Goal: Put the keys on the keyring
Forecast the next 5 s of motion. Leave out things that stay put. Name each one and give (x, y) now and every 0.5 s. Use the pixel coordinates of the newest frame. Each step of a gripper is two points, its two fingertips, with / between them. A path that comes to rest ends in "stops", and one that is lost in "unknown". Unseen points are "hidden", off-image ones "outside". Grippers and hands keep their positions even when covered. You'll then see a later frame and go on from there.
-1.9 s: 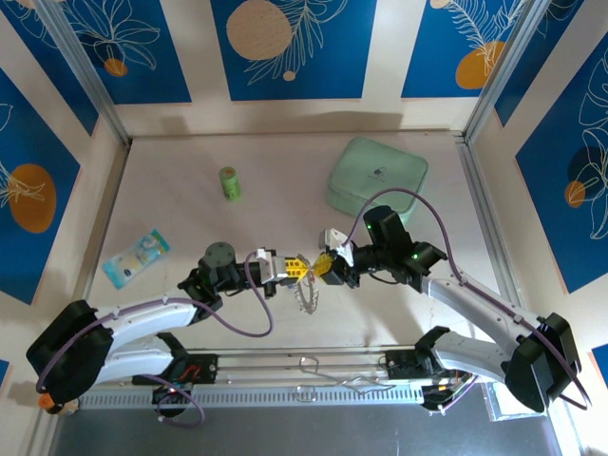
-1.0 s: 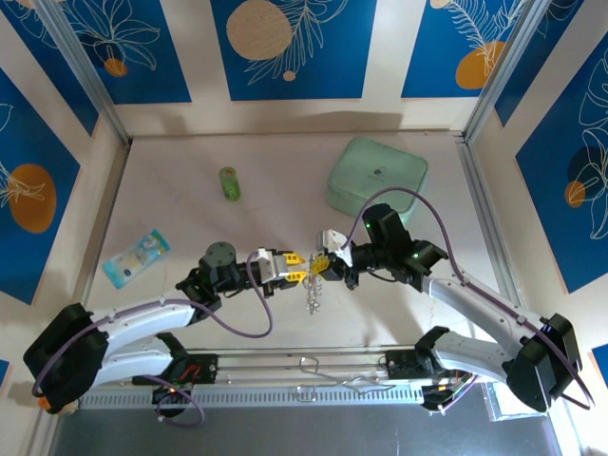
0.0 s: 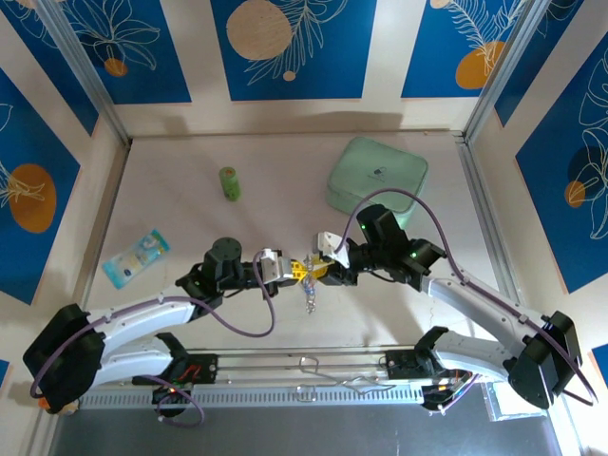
robot's right gripper: (313, 274)/(313, 263) (316, 272)/(317, 265) (316, 271)/(316, 270) (317, 273)/(319, 263) (316, 282)/(318, 271) (317, 277)/(317, 276) (316, 277)/(317, 270) (316, 271)/(317, 264) (314, 270)/(314, 270) (314, 274)/(314, 273) (318, 274)/(319, 263)

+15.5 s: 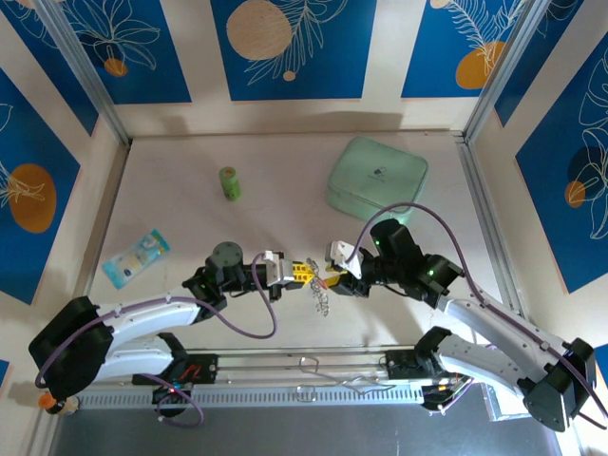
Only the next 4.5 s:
large metal keyring disc: (318, 288) (313, 289) (313, 289) (312, 288) (312, 288) (290, 289) (262, 291) (283, 296) (303, 296) (303, 296)
key with red tag: (322, 284) (321, 285) (321, 279) (319, 277) (318, 275) (295, 272) (278, 270) (310, 273) (336, 279) (336, 279)
key with blue tag: (313, 284) (310, 286) (310, 286) (309, 286) (311, 286) (293, 287) (253, 286) (255, 286) (269, 283) (269, 283)
robot's left gripper: (313, 274)/(314, 275) (313, 273)/(313, 274) (312, 273)/(312, 274) (309, 275)/(309, 275) (303, 266)/(306, 280) (243, 236)/(262, 256) (186, 227)/(216, 237) (191, 231)/(222, 237) (197, 227)/(227, 233) (178, 222)/(215, 225)
robot's right gripper: (326, 281)/(328, 270) (320, 289)/(322, 276) (317, 276)/(318, 275) (320, 273)/(320, 272) (321, 273)/(321, 272) (297, 270)/(297, 268) (268, 269)/(268, 268) (320, 277)/(320, 276) (345, 286)/(346, 276) (350, 233)/(361, 221)

